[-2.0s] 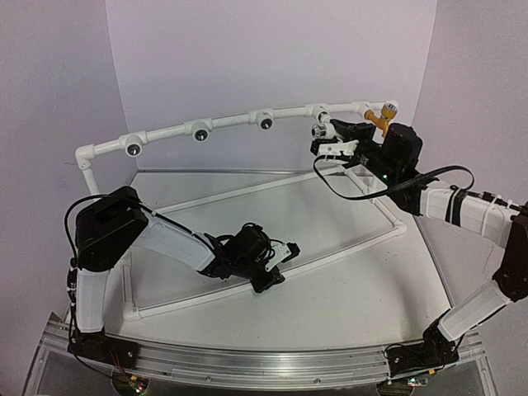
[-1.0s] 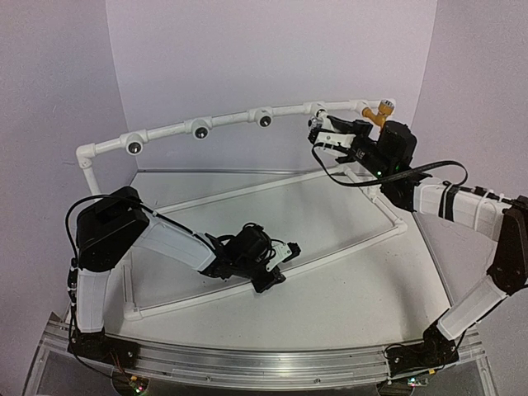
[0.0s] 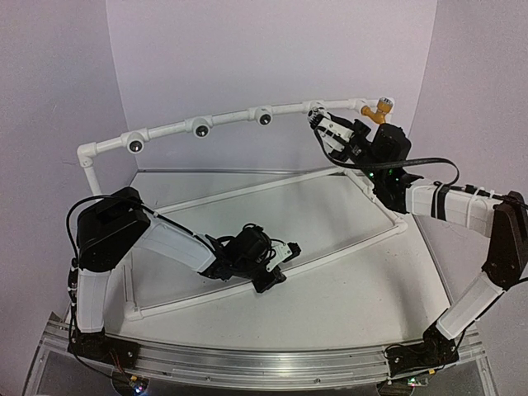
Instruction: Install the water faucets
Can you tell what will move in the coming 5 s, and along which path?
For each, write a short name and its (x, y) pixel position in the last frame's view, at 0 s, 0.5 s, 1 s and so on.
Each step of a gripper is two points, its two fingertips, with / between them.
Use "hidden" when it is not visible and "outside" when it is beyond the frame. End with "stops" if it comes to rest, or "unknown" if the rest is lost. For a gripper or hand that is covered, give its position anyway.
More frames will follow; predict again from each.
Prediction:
white faucet with chrome knob: (323, 120) (324, 117) (325, 116) (327, 115) (329, 114) (329, 113) (329, 114) (332, 117) stops
right gripper: (322, 127)/(328, 114) (322, 125)/(331, 114) (322, 123)/(333, 114) (322, 121)/(335, 115) (322, 119)/(336, 116) (321, 121)/(337, 120) (322, 126)/(341, 123) (324, 133)/(348, 128) (327, 141)/(356, 132) (326, 135)/(351, 127) (325, 127)/(345, 122)

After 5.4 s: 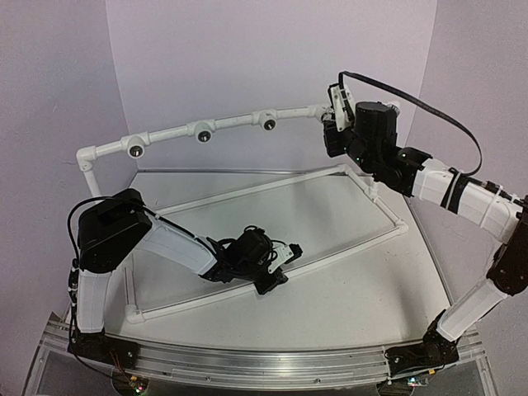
white faucet with chrome knob: (335, 120) (337, 118) (337, 116) (337, 116) (338, 117) (340, 119) (339, 123) (341, 130) (343, 137) (334, 160) (293, 180)
left gripper: (276, 288)/(287, 280) (276, 288)/(287, 280) (276, 288)/(287, 280) (276, 288)/(287, 280) (276, 288)/(287, 280) (276, 288)/(287, 280) (276, 288)/(287, 280) (276, 288)/(287, 280) (276, 288)/(287, 280) (272, 289)/(281, 282) (260, 237)/(257, 227)
right gripper: (324, 121)/(340, 118) (326, 117)/(340, 116) (326, 114)/(339, 115) (325, 113)/(338, 116) (325, 111)/(337, 117) (328, 111)/(335, 121) (332, 110)/(332, 124) (337, 115)/(334, 130) (339, 125)/(342, 137) (328, 154)/(338, 158) (287, 177)/(293, 172)

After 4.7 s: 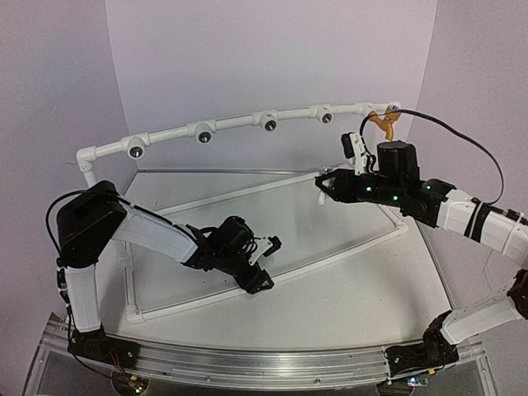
white faucet with chrome knob: (323, 182) (278, 179) (258, 167) (254, 174) (255, 176) (253, 179) (252, 182) (254, 185) (252, 184) (257, 182) (312, 157)
left gripper: (267, 290)/(273, 284) (257, 211)/(248, 199) (246, 198)/(238, 181) (258, 204)/(259, 196) (253, 209)/(254, 200) (251, 208)/(250, 201) (248, 207)/(246, 203) (251, 211)/(249, 206) (250, 210)/(248, 206) (253, 210)/(251, 205) (277, 248)/(280, 242)
right gripper: (315, 181)/(326, 177) (273, 175)/(277, 169) (257, 159)/(262, 153) (253, 166)/(257, 159) (254, 169)/(258, 162) (254, 182)/(257, 174) (254, 196)/(256, 186) (249, 198)/(250, 190) (243, 196)/(245, 188) (247, 193)/(250, 186) (305, 167)/(312, 160)

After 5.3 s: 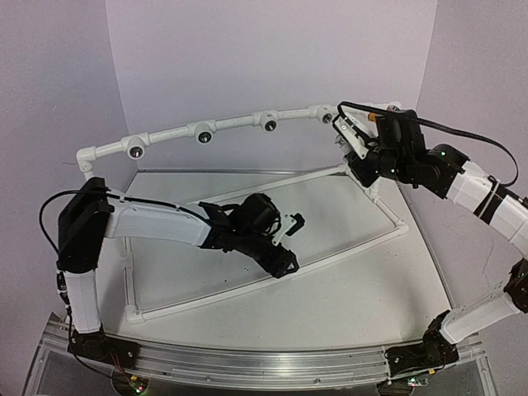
white faucet with chrome knob: (346, 142) (342, 147) (336, 141) (330, 135) (332, 136) (327, 133) (322, 134) (324, 133) (326, 130) stops
left gripper: (293, 273)/(299, 266) (295, 285)/(302, 275) (290, 287)/(298, 278) (284, 288)/(294, 280) stops
right gripper: (342, 150)/(351, 143) (344, 154)/(348, 141) (339, 146)/(342, 132) (334, 139)/(335, 124) (335, 140)/(336, 125) (331, 137)/(332, 123) (326, 139)/(326, 124) (328, 138)/(328, 123) (330, 135)/(330, 121) stops

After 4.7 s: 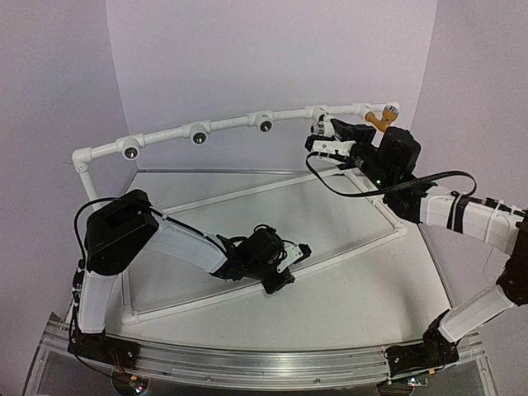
white faucet with chrome knob: (326, 128) (325, 128) (323, 127) (322, 127) (322, 126) (322, 124) (322, 123) (322, 121) (325, 118) (327, 116) (329, 114)
right gripper: (331, 133)/(331, 119) (329, 132)/(329, 118) (327, 132)/(327, 118) (325, 132)/(326, 118) (324, 130)/(326, 117) (323, 129)/(327, 116) (322, 128)/(327, 115) (322, 127)/(328, 114) (322, 124)/(330, 114) (322, 122)/(333, 114) (322, 119)/(335, 114)

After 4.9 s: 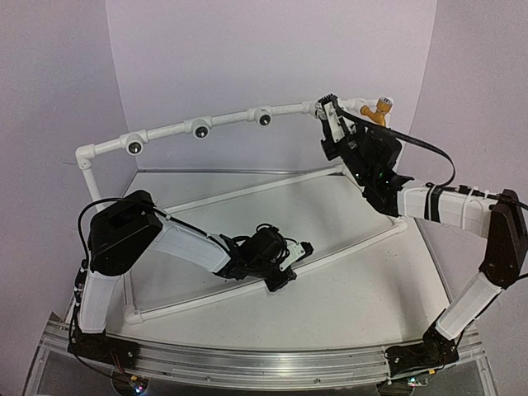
white faucet with chrome knob: (329, 114) (330, 113) (331, 112) (332, 111) (334, 111) (335, 111) (337, 114) (339, 116) (341, 118) stops
right gripper: (322, 120)/(335, 114) (322, 117)/(335, 115) (322, 115)/(336, 116) (322, 113)/(335, 117) (321, 112)/(335, 118) (322, 117)/(335, 123) (323, 130)/(339, 134) (325, 144)/(344, 145) (327, 149)/(347, 147) (326, 129)/(350, 126) (333, 122)/(346, 122)

